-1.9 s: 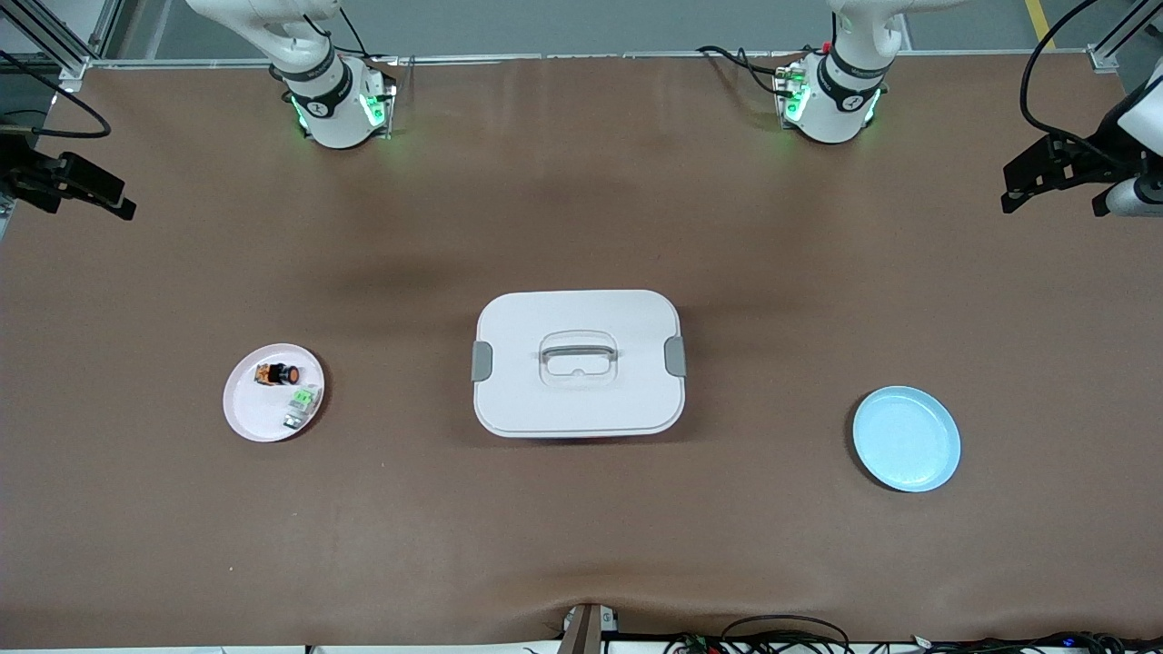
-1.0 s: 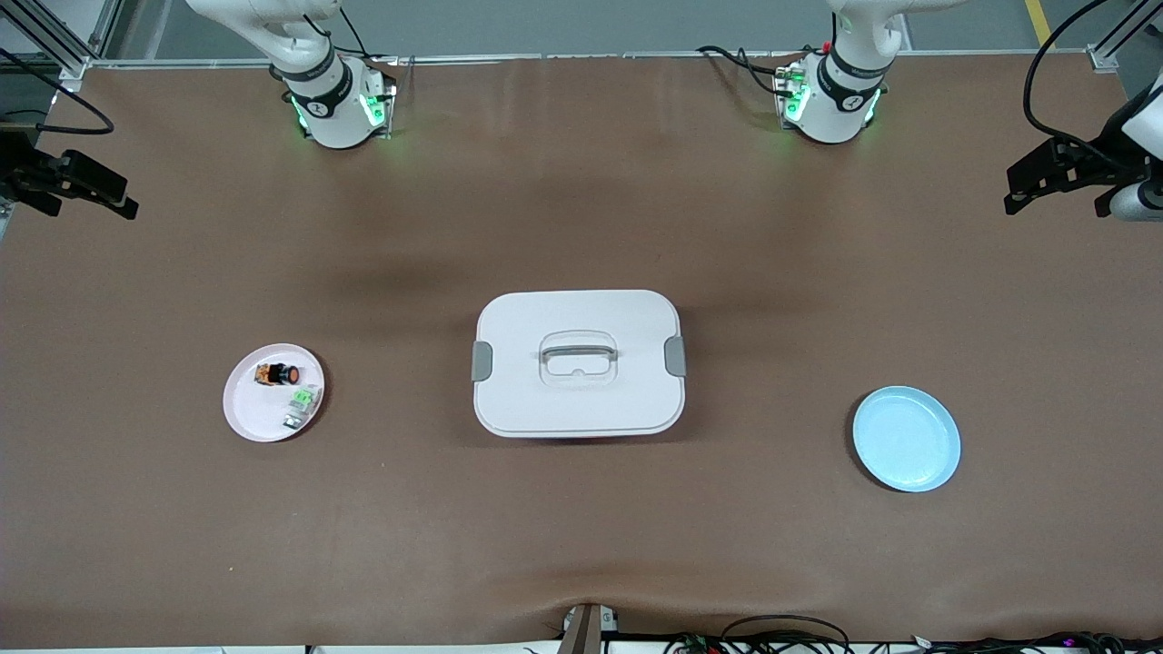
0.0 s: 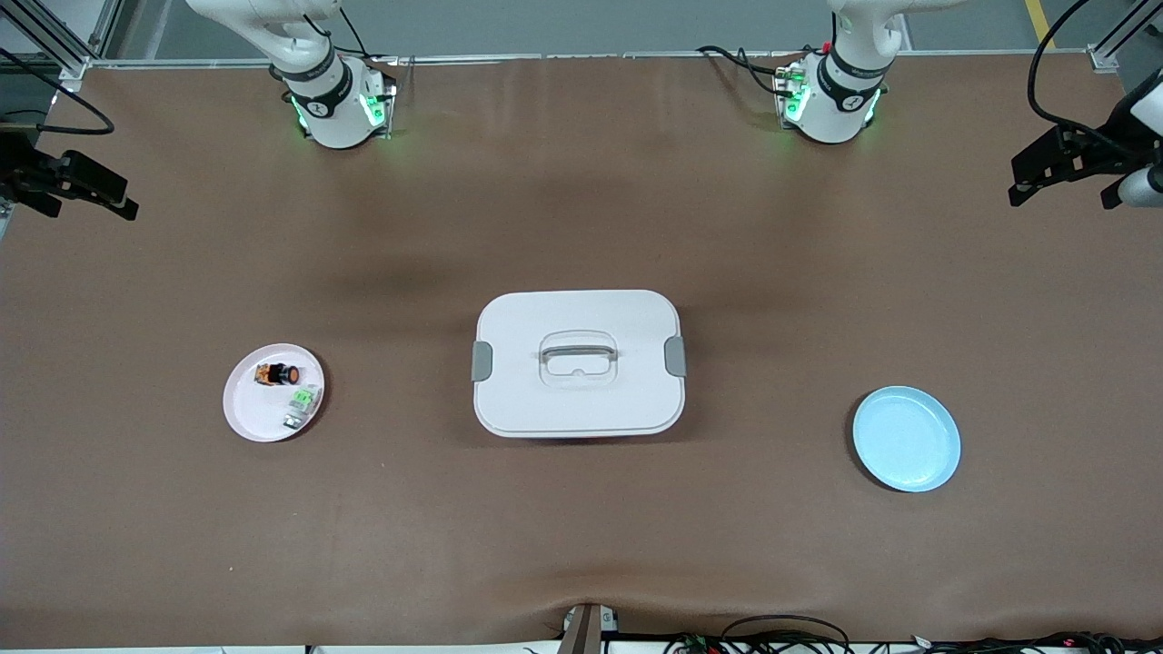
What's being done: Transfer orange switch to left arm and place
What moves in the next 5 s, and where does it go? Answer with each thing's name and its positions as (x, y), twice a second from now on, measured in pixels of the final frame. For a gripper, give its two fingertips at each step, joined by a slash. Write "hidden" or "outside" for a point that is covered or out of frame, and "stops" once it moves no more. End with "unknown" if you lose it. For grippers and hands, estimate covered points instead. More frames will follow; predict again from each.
robot's left gripper: (1015, 200)/(1099, 202) (1024, 192)/(1110, 194) (1023, 193)/(1109, 196) (1024, 197)/(1111, 199) (1024, 198)/(1111, 201) (1022, 204)/(1109, 206) (1013, 216)/(1097, 219) (1013, 216)/(1098, 219) (1013, 216)/(1098, 220) (1013, 217)/(1097, 220) (1011, 226)/(1094, 228)
robot's right gripper: (62, 211)/(133, 213) (56, 231)/(127, 234) (104, 297)/(168, 301) (136, 334)/(197, 337) (173, 352)/(228, 355) (218, 363)/(266, 367) (220, 374)/(267, 378) (234, 379)/(280, 382) (241, 377)/(286, 380) (248, 375)/(292, 378) (252, 371)/(296, 374)

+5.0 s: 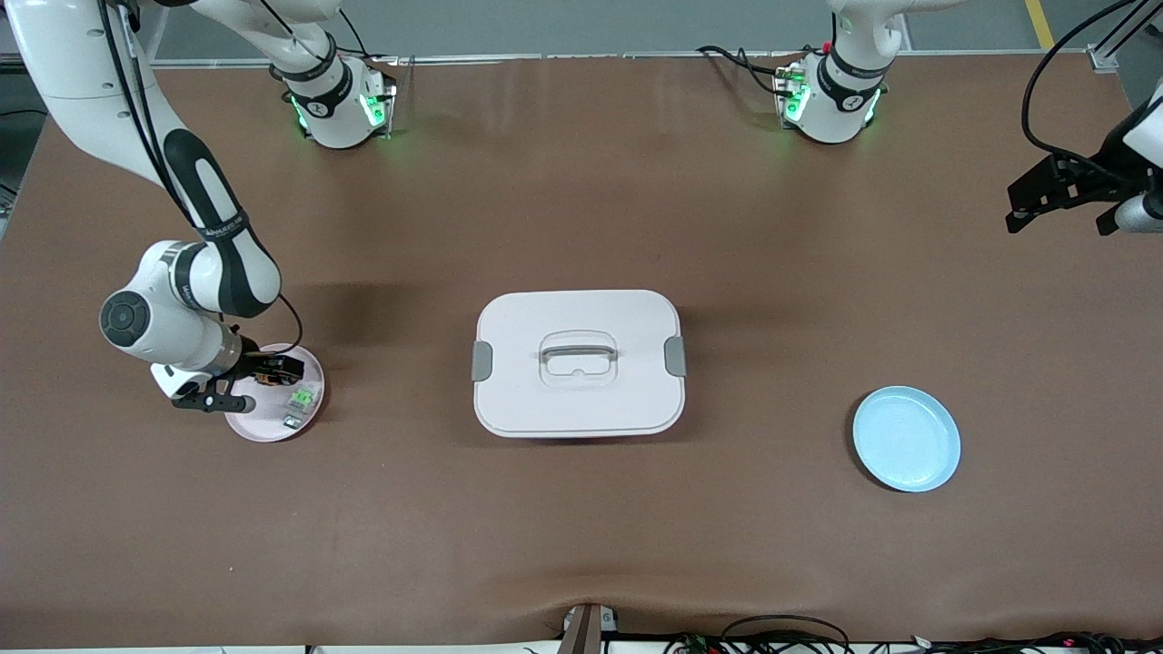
orange and black switch: (276, 374) (276, 374) (277, 374) (294, 359) (312, 343) (370, 311) (440, 274) (517, 250) (590, 264) (636, 263) (663, 250)
robot's left gripper: (1012, 226)/(1094, 228) (1012, 230)/(1094, 232) (999, 243)/(1079, 246) (992, 244)/(1071, 247) (974, 243)/(1053, 248) (971, 244)/(1049, 250) (983, 244)/(1062, 248) (977, 239)/(1055, 243) (922, 212)/(988, 223) (845, 204)/(897, 227) (776, 240)/(820, 266)
robot's right gripper: (252, 371)/(296, 374) (260, 372)/(295, 374) (259, 373)/(292, 374) (271, 364)/(302, 367) (288, 338)/(317, 350) (355, 301)/(381, 329) (441, 262)/(464, 300) (523, 237)/(537, 282) (602, 249)/(611, 297) (646, 252)/(650, 300) (669, 239)/(672, 287)

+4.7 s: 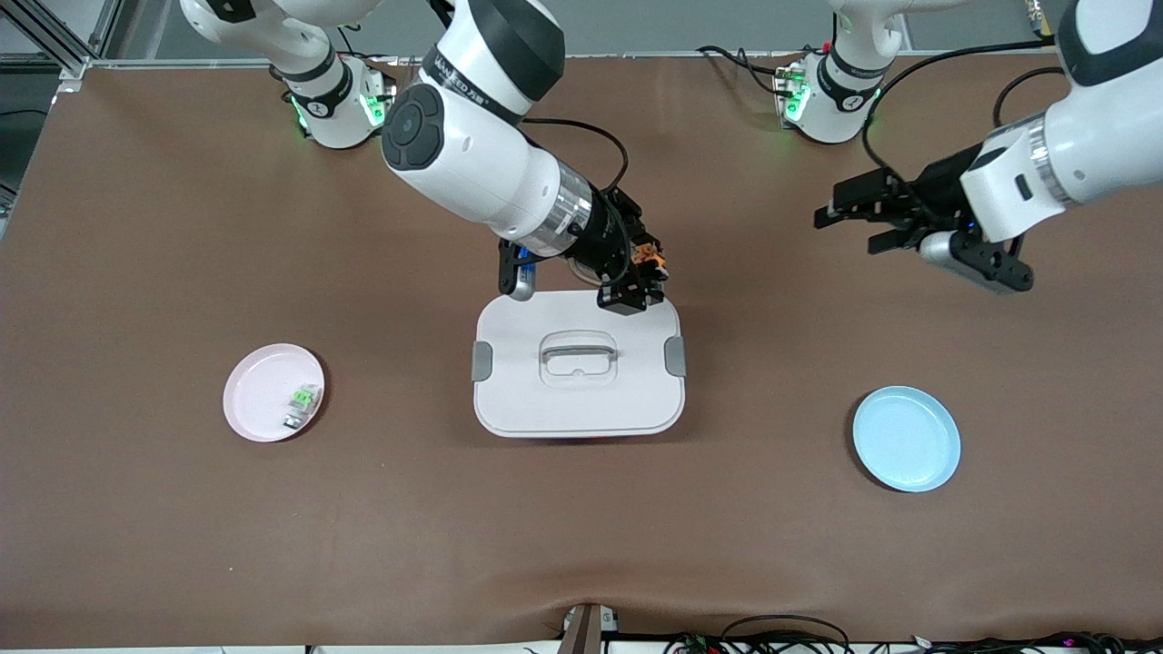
orange and black switch: (647, 260) (671, 245) (678, 244) (685, 243) (688, 243) (690, 243) (693, 245) (701, 252) (722, 277) (754, 302) (809, 328)
robot's left gripper: (821, 220)/(870, 243) (756, 245)/(799, 272) (714, 237)/(750, 262) (693, 229)/(727, 255) (691, 241)/(722, 263) (687, 245)/(709, 262) (691, 250)/(705, 262) (695, 254)/(709, 266) (715, 273)/(729, 285) (753, 294)/(768, 306) (806, 318)/(822, 330)
robot's right gripper: (654, 249)/(657, 298) (678, 235)/(679, 284) (685, 233)/(685, 283) (693, 237)/(691, 286) (697, 234)/(695, 284) (701, 231)/(699, 282) (704, 235)/(702, 286) (708, 239)/(705, 289) (706, 229)/(702, 296) (697, 231)/(696, 297) (638, 242)/(660, 300)

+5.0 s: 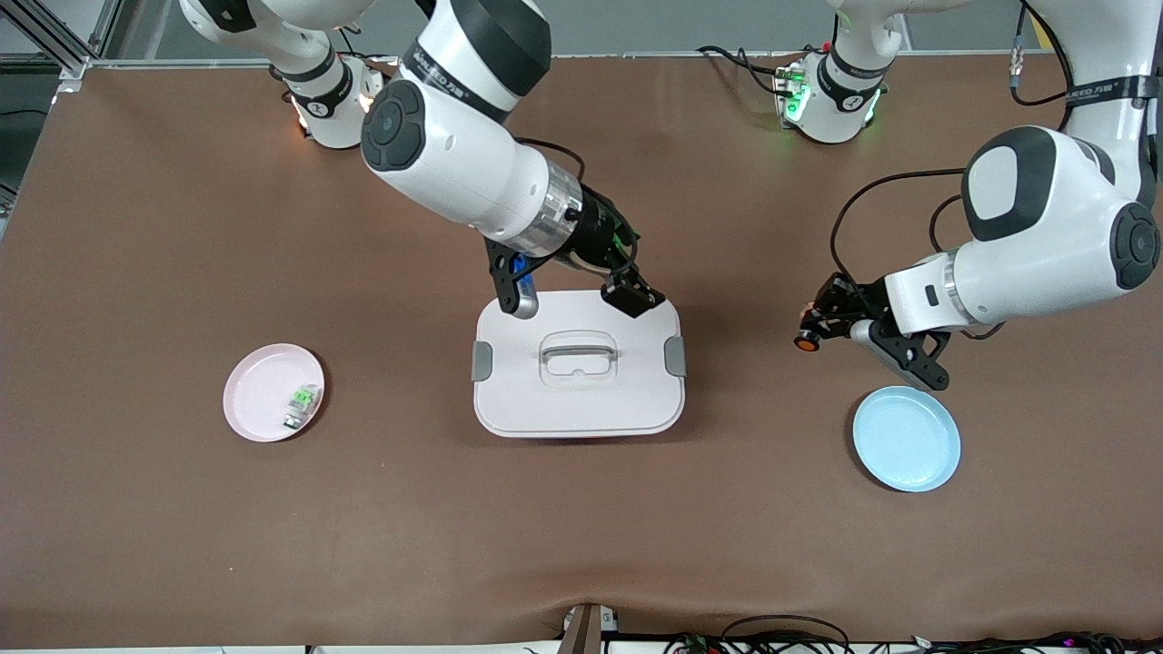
orange and black switch: (810, 329) (852, 340) (873, 371) (894, 400) (905, 417) (911, 431) stops
robot's left gripper: (808, 318)/(824, 330) (852, 328)/(867, 343) (875, 359)/(888, 376) (899, 390)/(907, 408) (910, 409)/(915, 427) (917, 427)/(919, 444) (917, 425)/(918, 443) (914, 417)/(915, 448) (921, 414)/(925, 463) (929, 399)/(942, 451) (942, 372)/(972, 423)
robot's right gripper: (636, 242)/(659, 299) (528, 257)/(576, 293) (337, 285)/(401, 293) (181, 316)/(252, 310) (139, 317)/(217, 314) (105, 297)/(186, 306) (90, 286)/(173, 294) (84, 268)/(165, 276) (84, 263)/(159, 268) (80, 253)/(151, 258) (75, 243)/(143, 250)

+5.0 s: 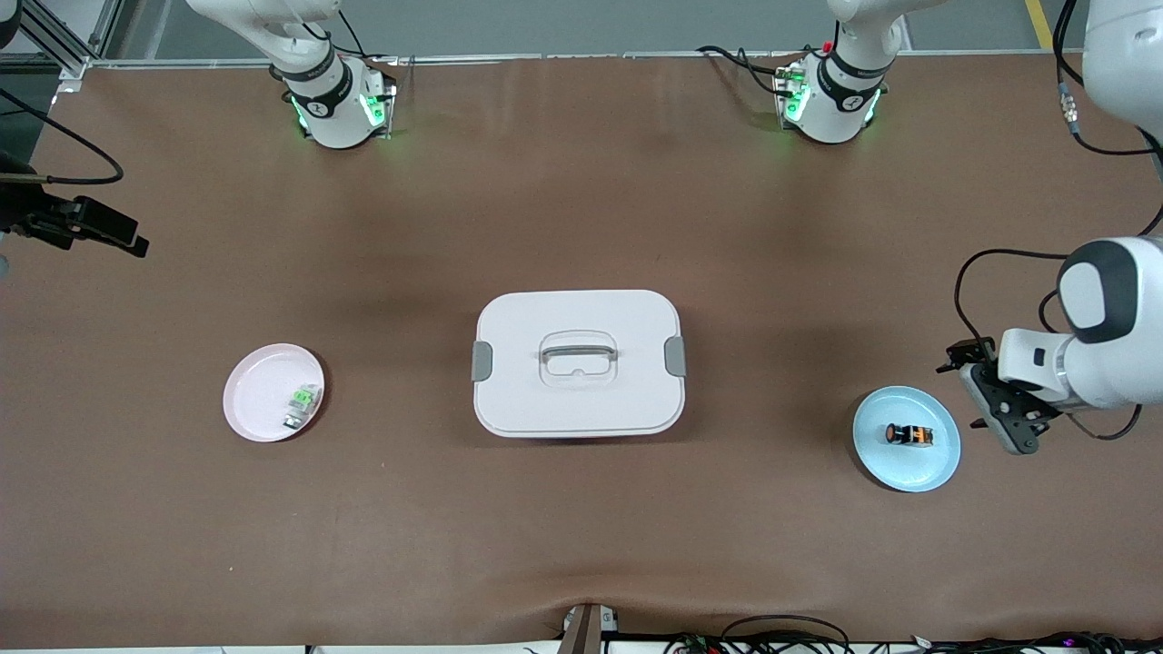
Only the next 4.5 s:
robot's left gripper: (942, 371)/(973, 421) (944, 356)/(994, 393) (950, 332)/(1014, 345) (984, 298)/(1053, 296) (1032, 297)/(1114, 295) (1016, 286)/(1098, 281) (1004, 256)/(1085, 250) (982, 240)/(1062, 235) (973, 227)/(1051, 225) (985, 224)/(1064, 223)

